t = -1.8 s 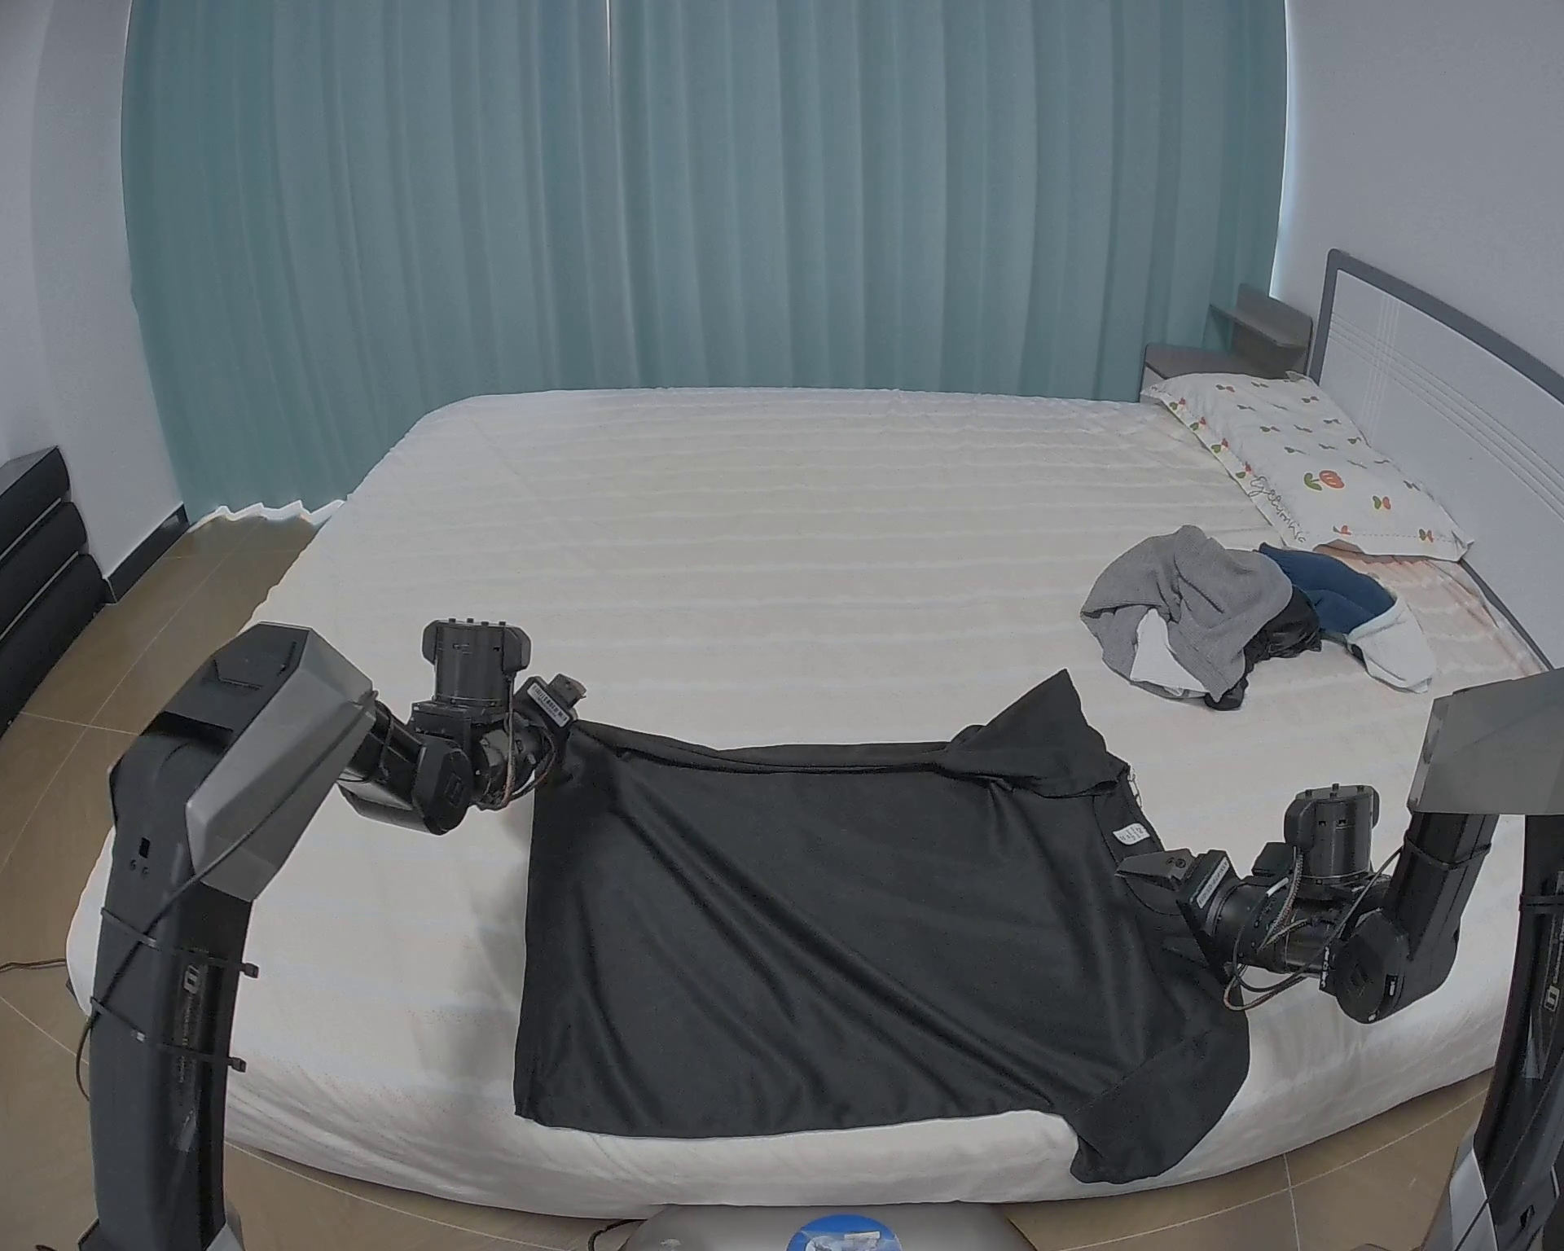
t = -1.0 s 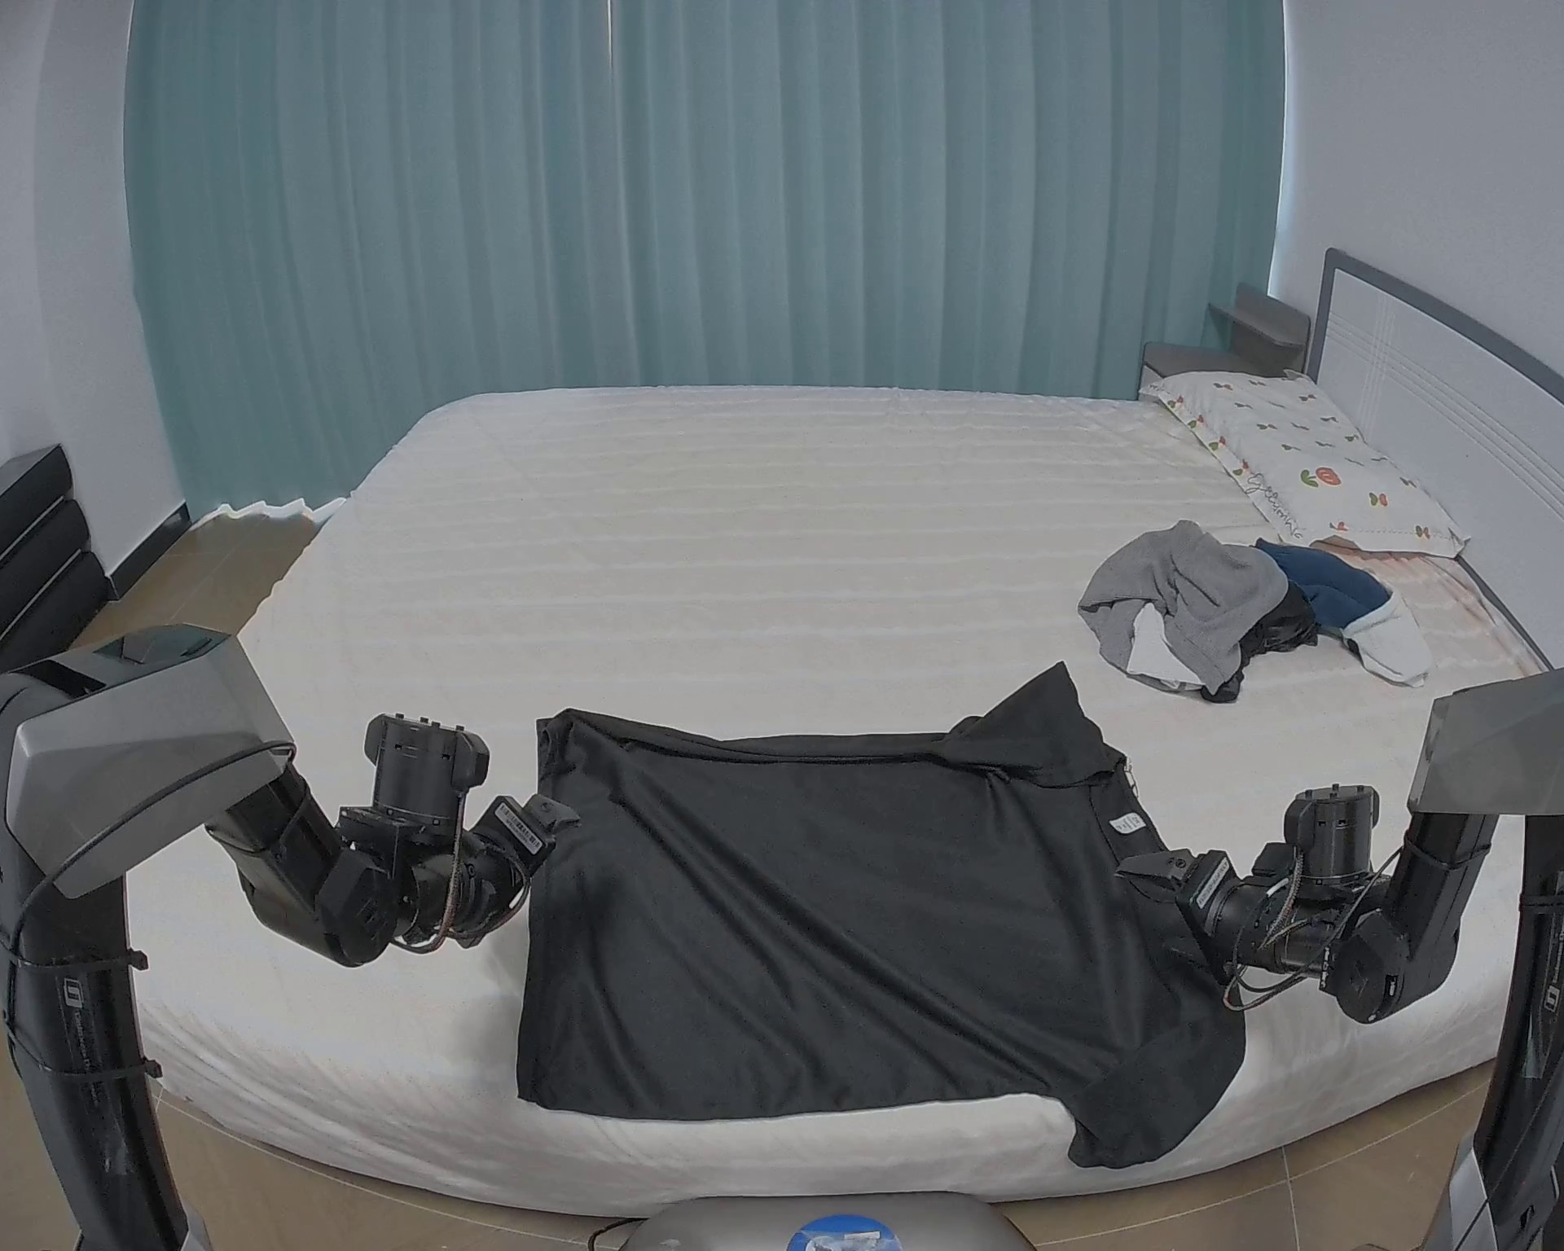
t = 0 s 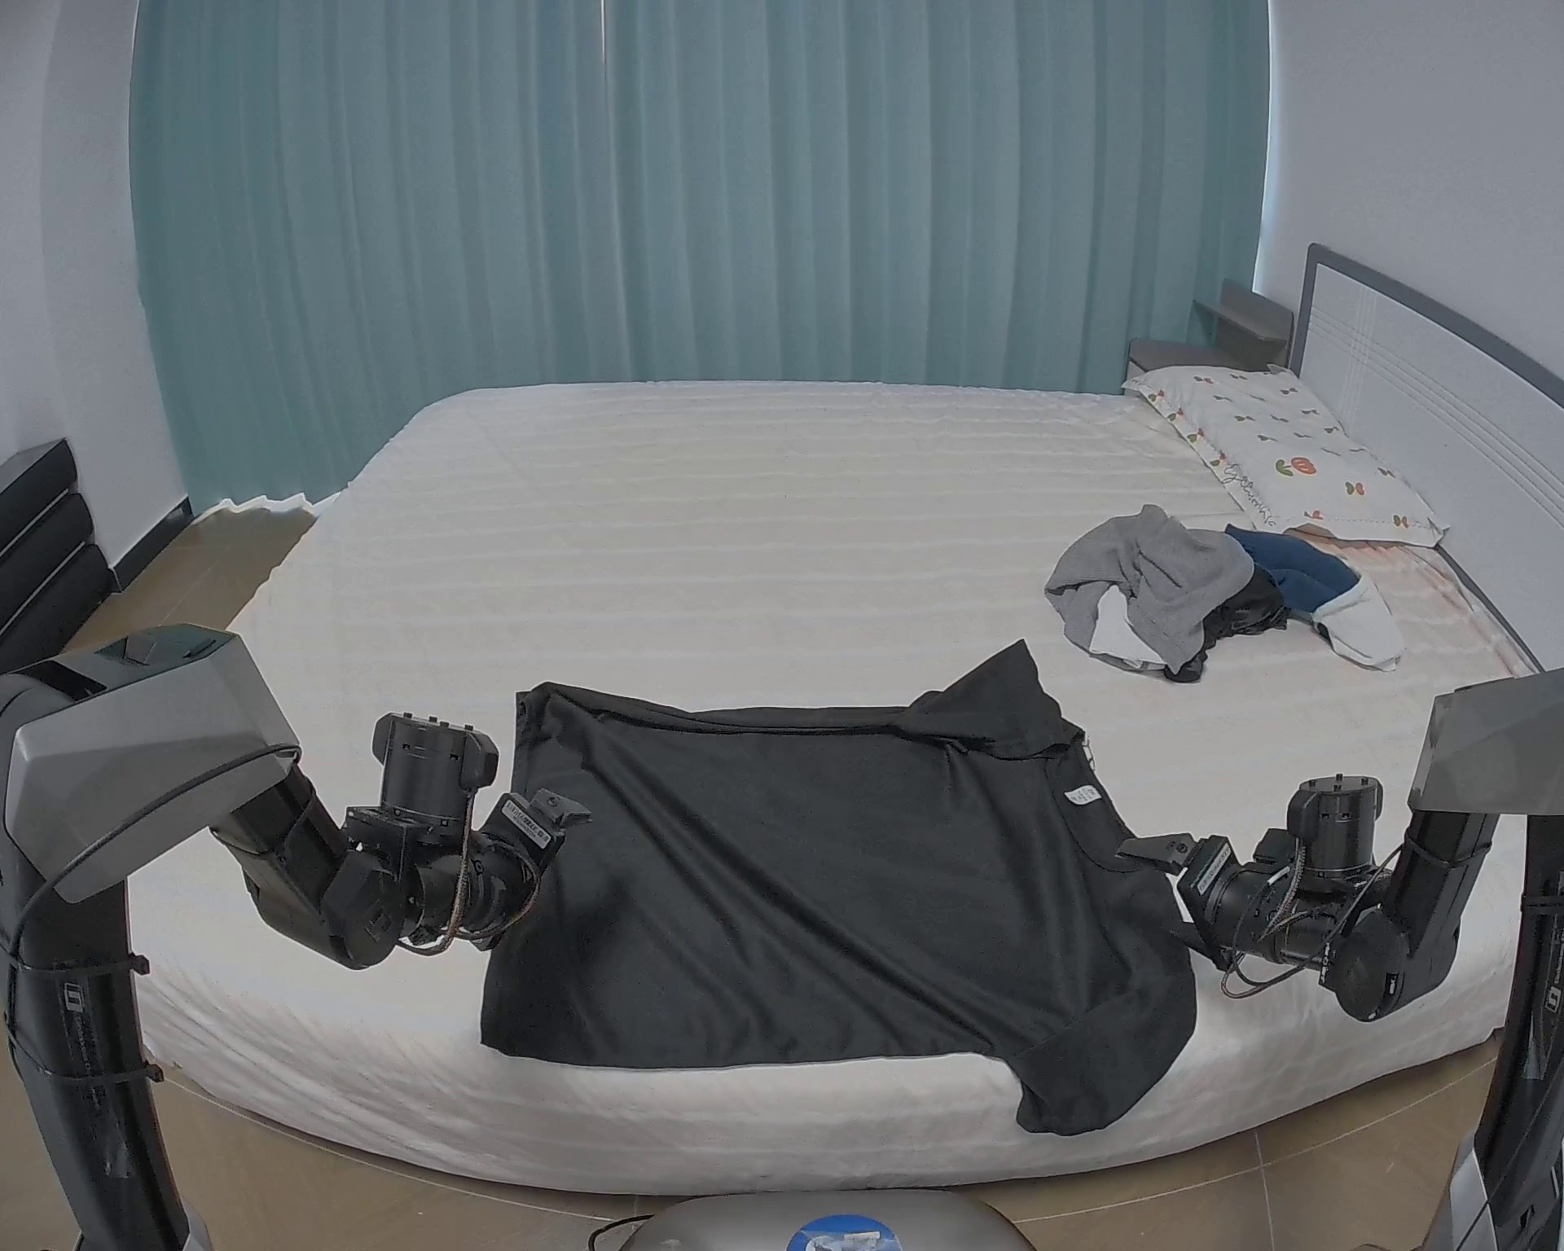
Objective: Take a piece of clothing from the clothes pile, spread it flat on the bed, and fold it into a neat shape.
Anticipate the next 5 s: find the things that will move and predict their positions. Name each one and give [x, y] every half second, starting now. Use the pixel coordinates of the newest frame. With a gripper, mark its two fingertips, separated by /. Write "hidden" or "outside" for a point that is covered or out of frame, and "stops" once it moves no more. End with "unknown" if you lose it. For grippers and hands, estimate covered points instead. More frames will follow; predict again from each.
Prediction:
black T-shirt: [828, 887] [771, 893] [758, 896] [793, 900] [828, 913] [826, 957] stops
robot's left gripper: [523, 908]/[583, 819] [518, 914]/[577, 825] [520, 911]/[576, 817] [512, 908]/[565, 814] [506, 903]/[559, 810] [506, 905]/[559, 814] [507, 906]/[561, 814] [508, 905]/[561, 814] [507, 905]/[561, 813] [493, 864]/[541, 770] [462, 757]/[513, 673]
robot's right gripper: [1132, 836]/[1172, 910] [1116, 833]/[1159, 905] [1062, 850]/[1115, 917] [1043, 820]/[1101, 888] [1016, 759]/[1076, 830] [985, 752]/[1052, 813] [972, 757]/[1044, 815] [956, 708]/[1025, 766] [962, 586]/[1018, 650] [1000, 651]/[1061, 708] [1019, 658]/[1084, 712]

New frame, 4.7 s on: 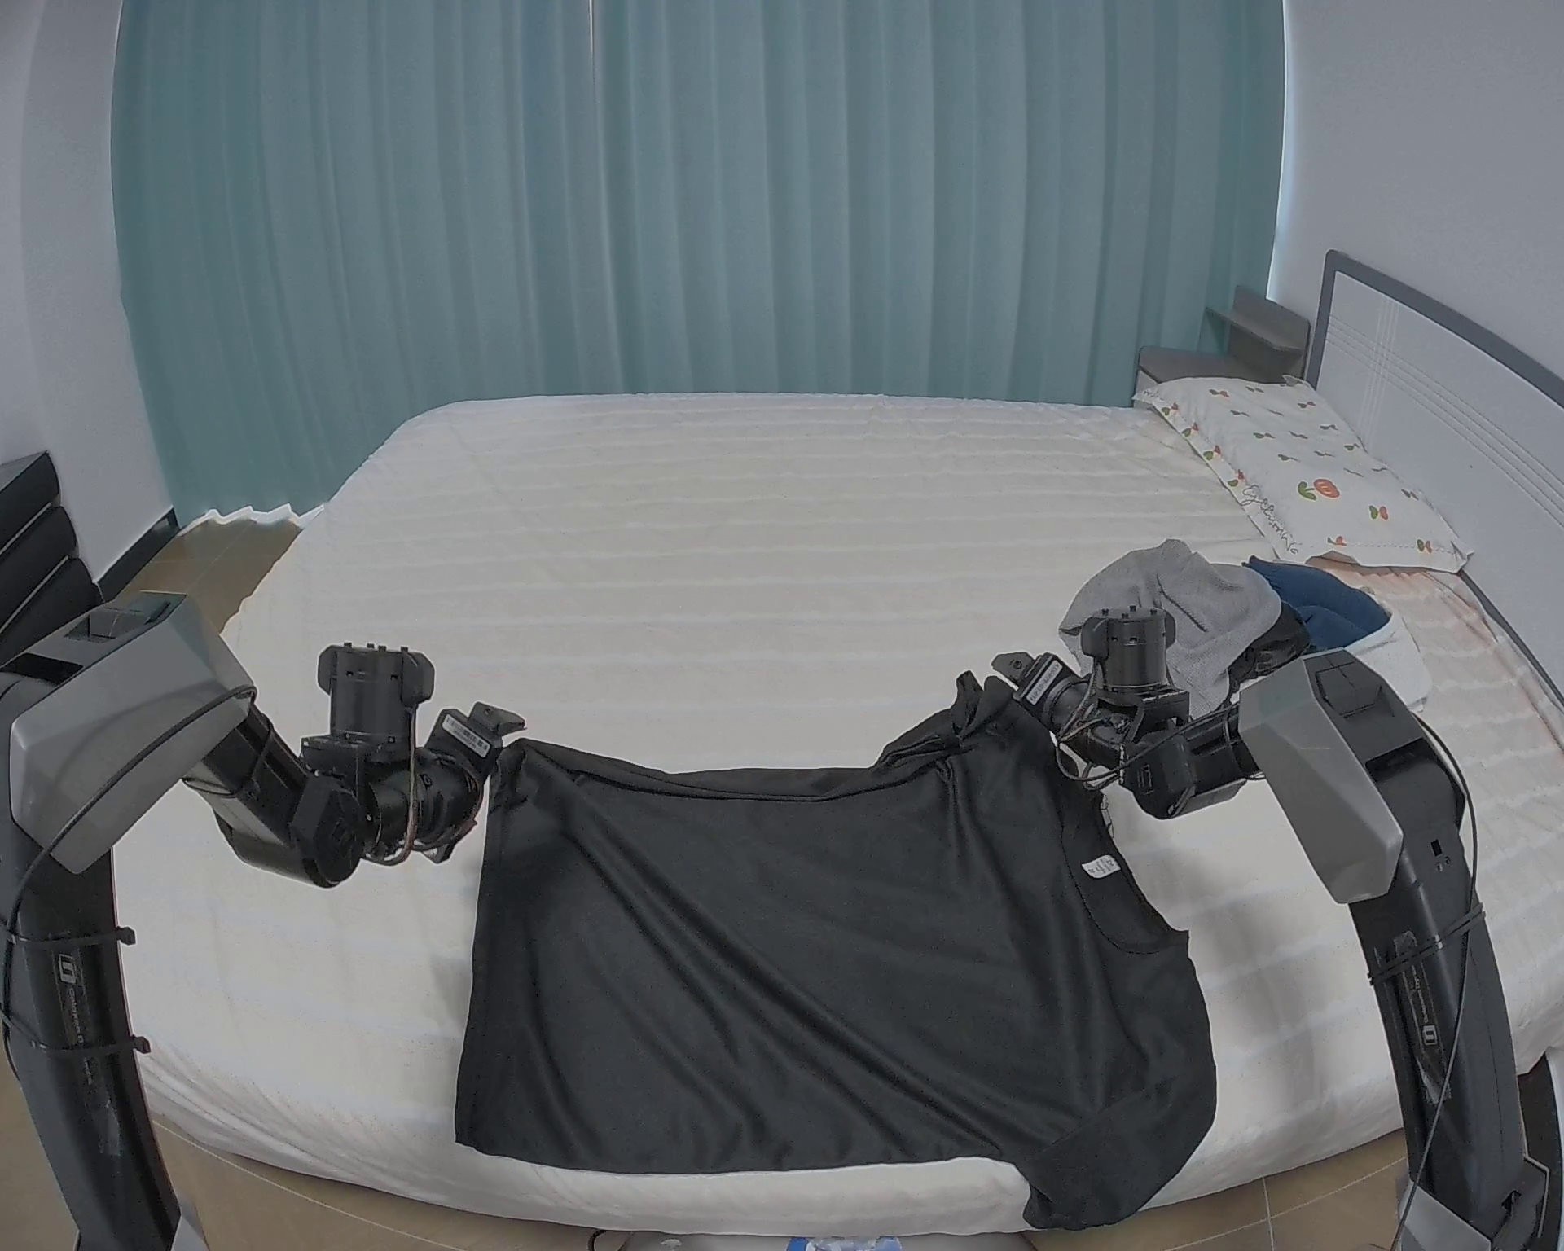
black T-shirt: [826, 963] [826, 963] [826, 963] [826, 963] [826, 963] [829, 948] [832, 916] stops
robot's left gripper: [469, 810]/[517, 719] [470, 750]/[522, 670] [482, 774]/[536, 702] [501, 743]/[504, 739] [500, 741]/[503, 737] [495, 728]/[497, 724] [479, 678]/[482, 674] [492, 688]/[495, 684] [486, 732]/[522, 681] [463, 763]/[515, 688] [449, 834]/[506, 752]
robot's right gripper: [1010, 653]/[1072, 709] [1022, 661]/[1088, 715] [1033, 669]/[1095, 723] [1020, 677]/[1082, 727] [1041, 718]/[1051, 726] [1086, 684]/[1089, 687] [1116, 629]/[1119, 631] [1112, 657]/[1115, 660] [1082, 655]/[1133, 697] [1112, 703]/[1173, 756] [1150, 775]/[1208, 835]

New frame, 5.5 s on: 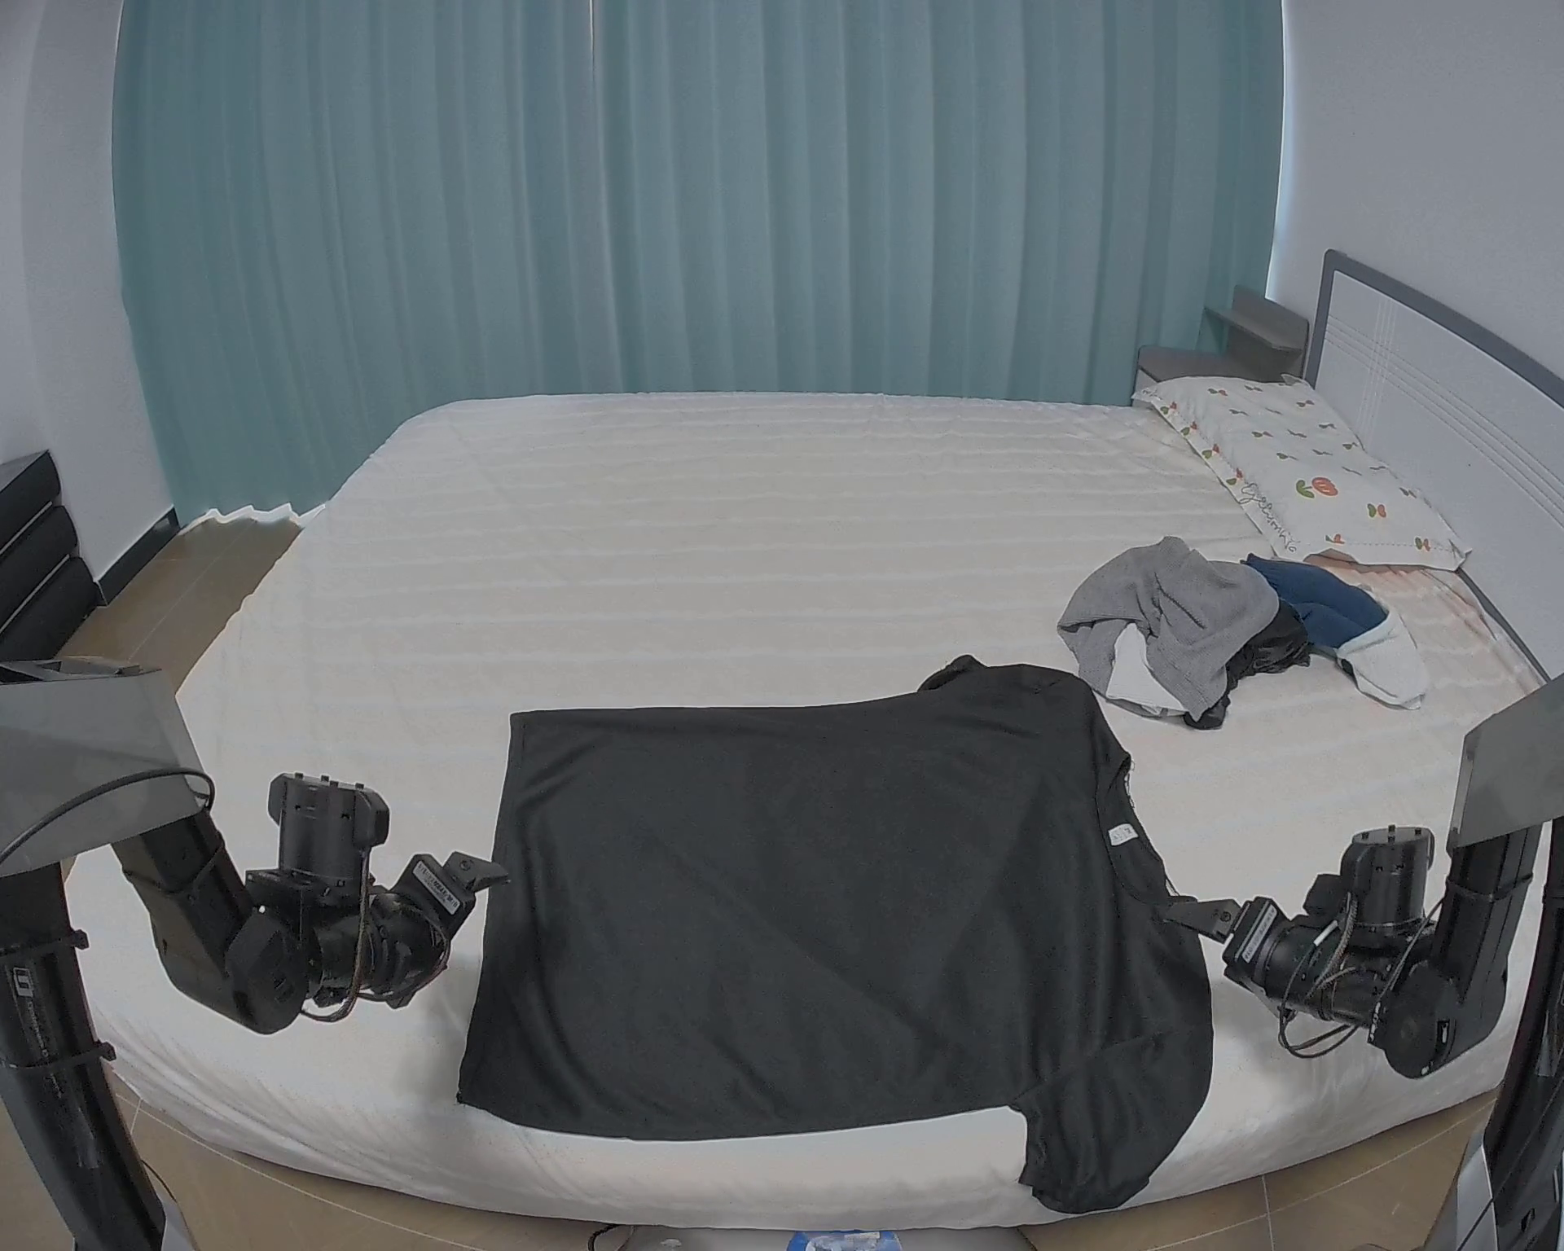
black T-shirt: [836, 919] [838, 877] stops
robot's left gripper: [440, 969]/[500, 885] [455, 1004]/[524, 929] [450, 1041]/[531, 980] [483, 1031]/[515, 1011] [438, 1042]/[443, 1040] [424, 1050]/[430, 1048] [427, 1048]/[433, 1046] [427, 1054]/[433, 1052] [437, 1042]/[442, 1039] stops
robot's right gripper: [1179, 912]/[1233, 967] [1174, 991]/[1228, 1045] [1172, 996]/[1227, 1050] [1170, 997]/[1227, 1049] [1179, 972]/[1235, 1025] [1160, 961]/[1220, 1013] [1172, 995]/[1186, 1005] [1218, 1002]/[1221, 1004] [1202, 983]/[1210, 990] [1164, 943]/[1219, 988] [1175, 913]/[1178, 916]

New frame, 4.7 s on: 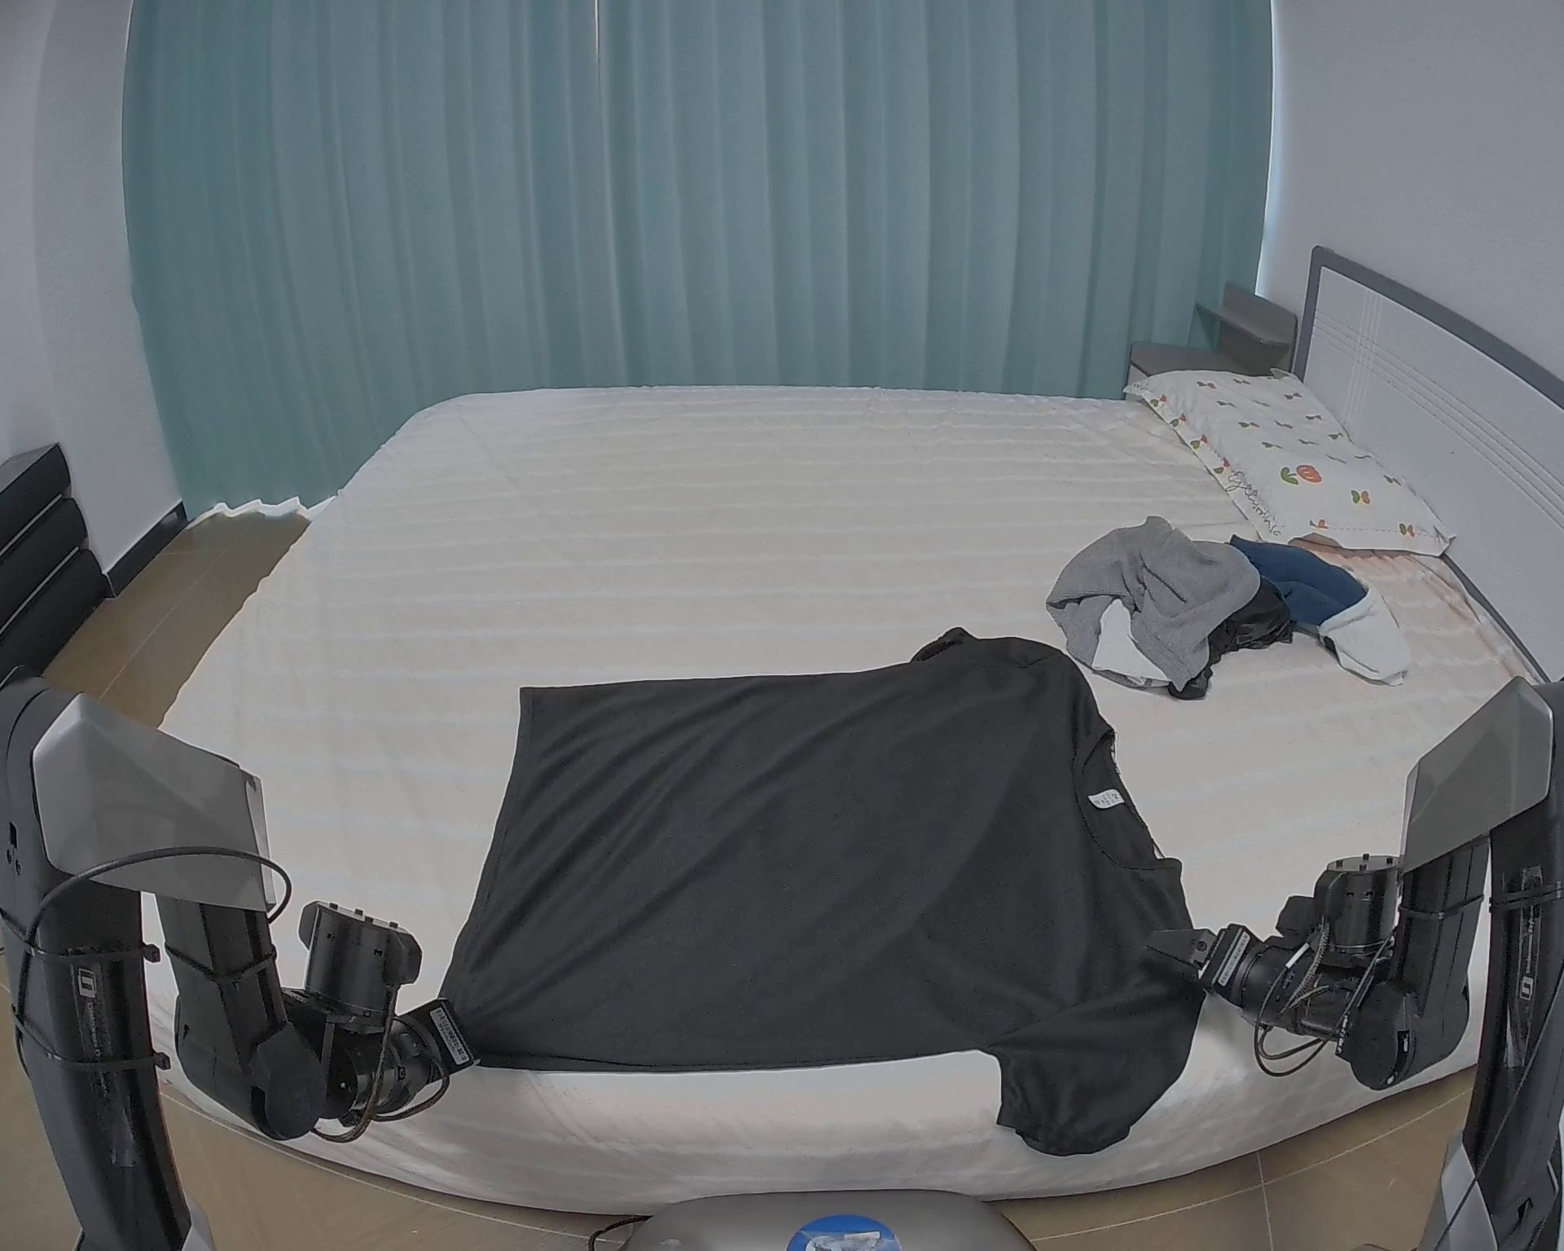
black T-shirt: [828, 875] [827, 873] [826, 872] [826, 872] [826, 872] [826, 872] [828, 872] [828, 889] [825, 920] [823, 947] [821, 970]
robot's left gripper: [440, 1047]/[445, 1045] [442, 1033]/[448, 1030] [441, 1037]/[446, 1034] [439, 1034]/[444, 1031] [440, 1034]/[445, 1031] [438, 1036]/[444, 1033] [415, 1027]/[420, 1025] [391, 1047]/[397, 1046] [386, 1095]/[392, 1094] [382, 1127]/[388, 1127] [365, 1154]/[372, 1155]
robot's right gripper: [1155, 928]/[1205, 966] [1173, 900]/[1176, 903] [1155, 888]/[1208, 931] [1138, 995]/[1198, 1007] [1122, 996]/[1183, 1007] [1179, 1022]/[1183, 1023] [1209, 1027]/[1212, 1028] [1217, 1078]/[1220, 1078] [1236, 1093]/[1239, 1093] [1246, 1124]/[1249, 1124] [1260, 1140]/[1263, 1139]

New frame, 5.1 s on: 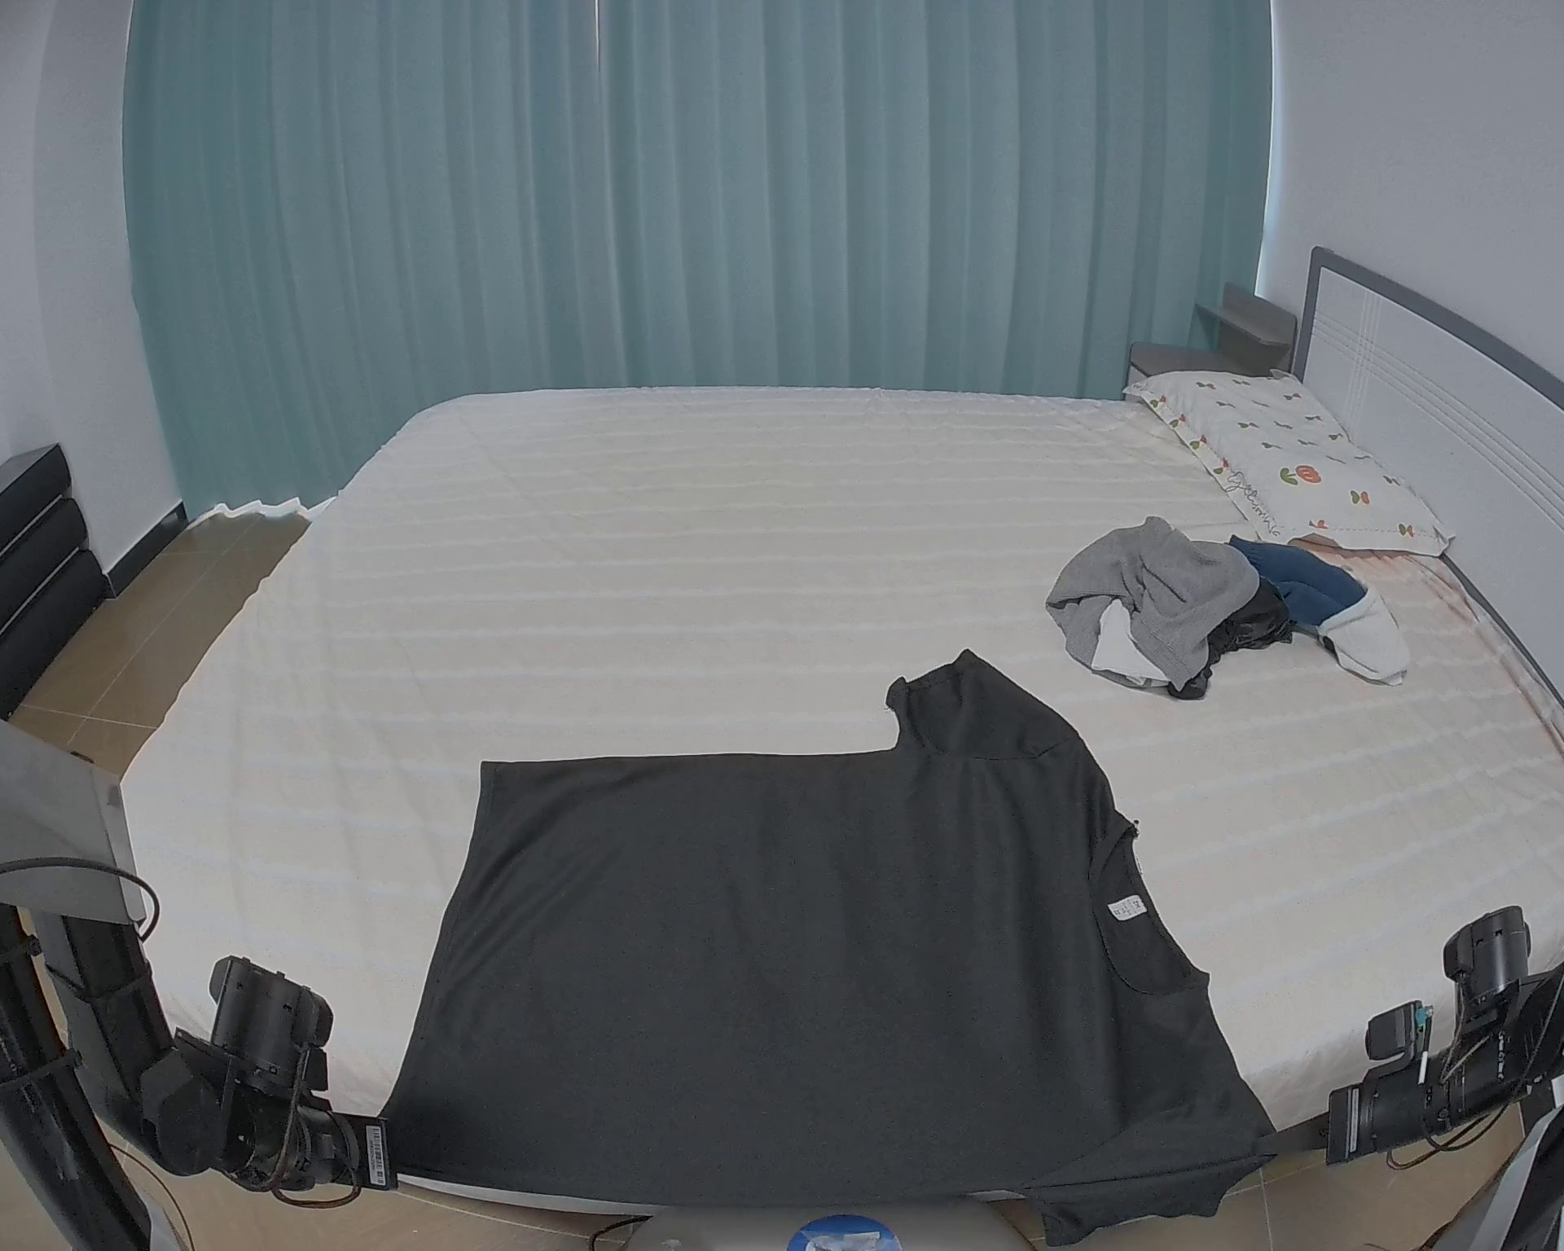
black T-shirt: [821, 975] [819, 947] [817, 926] [816, 916] stops
robot's left gripper: [364, 1148]/[370, 1149] [385, 1040]/[390, 1038] [369, 965]/[373, 962] [387, 958]/[392, 955] [388, 930]/[393, 926] [386, 936]/[391, 932] [407, 909]/[411, 906] [428, 917]/[432, 914] [441, 923]/[445, 919] [440, 925]/[447, 919] [414, 952]/[477, 880]
robot's right gripper: [1262, 1135]/[1265, 1134] [1269, 1065]/[1272, 1065] [1253, 992]/[1256, 992] [1251, 966]/[1254, 966] [1241, 952]/[1244, 953] [1234, 932]/[1237, 932] [1219, 917]/[1223, 918] [1189, 902]/[1193, 904] [1167, 903]/[1170, 904] [1159, 895]/[1167, 902] [1147, 847]/[1185, 897]

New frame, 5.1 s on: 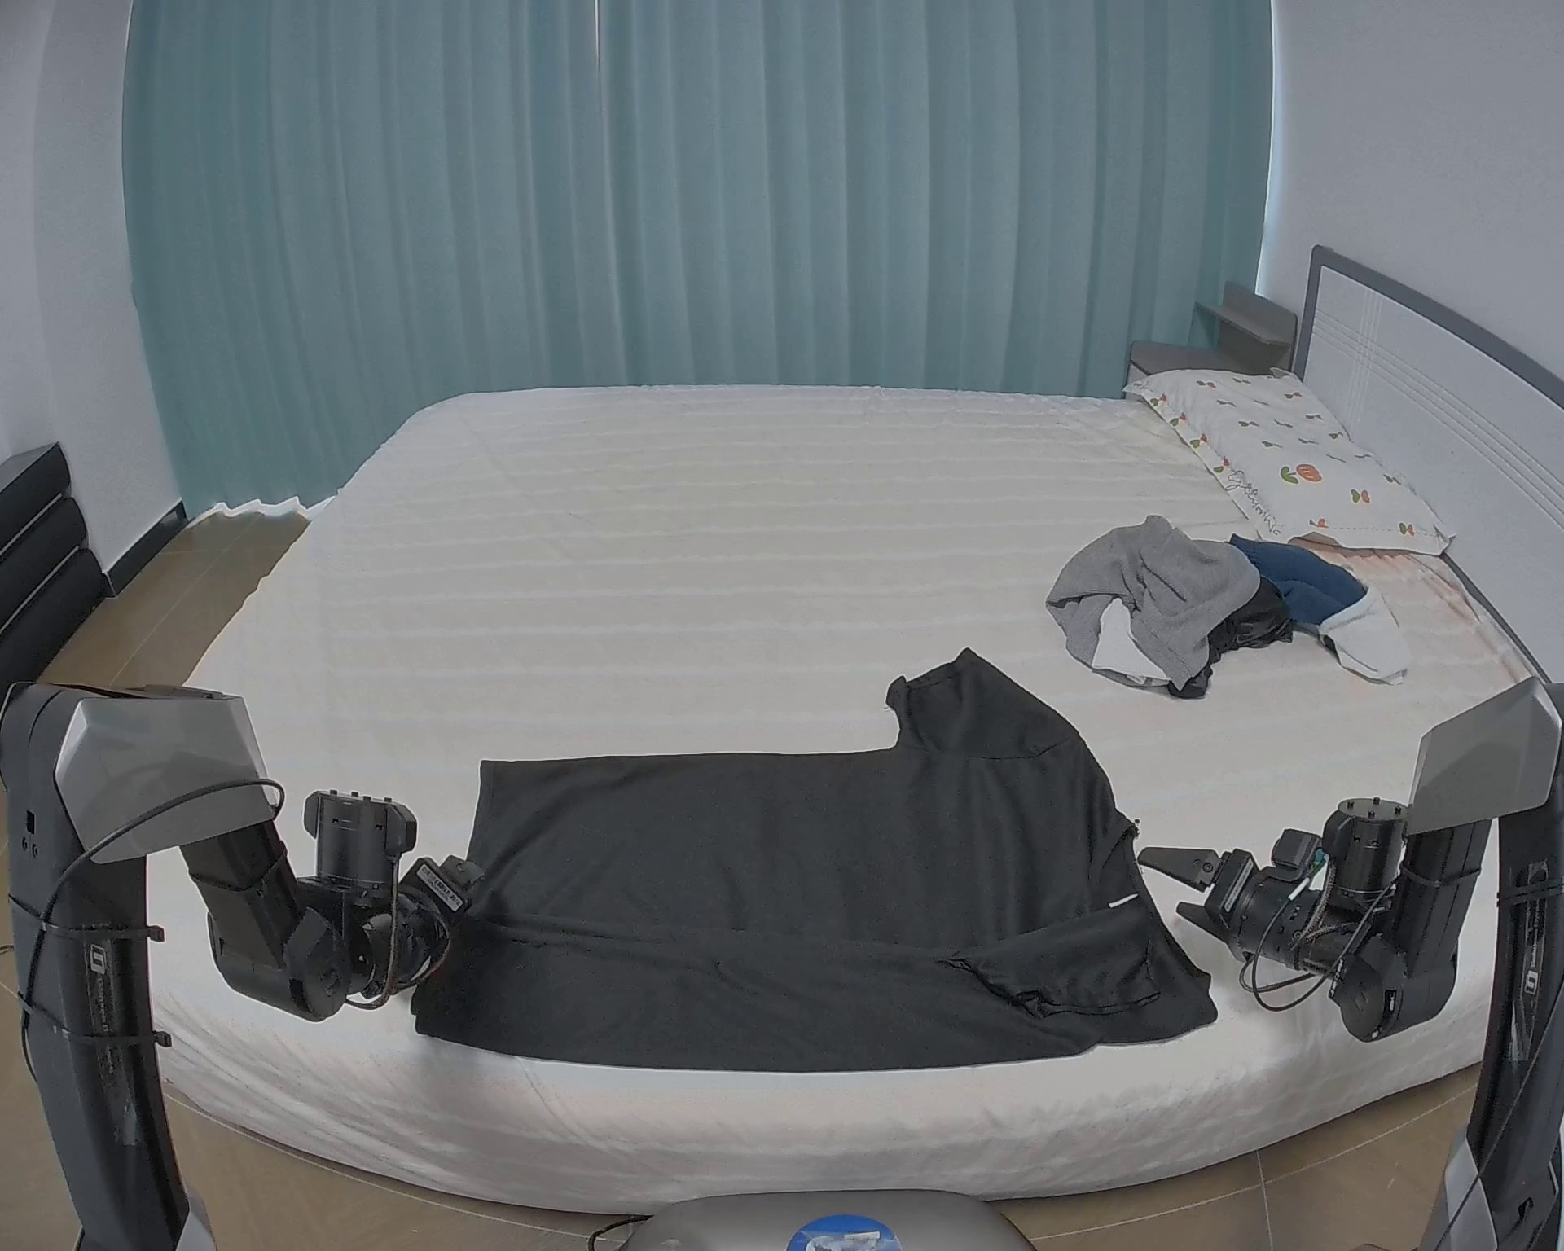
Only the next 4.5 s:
robot's left gripper: [415, 949]/[475, 874] [401, 929]/[445, 841] stops
robot's right gripper: [1150, 849]/[1185, 903] [1151, 860]/[1186, 914] [1149, 851]/[1186, 913] [1099, 898]/[1151, 953] [1106, 925]/[1165, 967] [1106, 945]/[1168, 983] [1137, 969]/[1141, 971] [1154, 936]/[1157, 938] [1159, 897]/[1161, 900] [1164, 923]/[1167, 925]

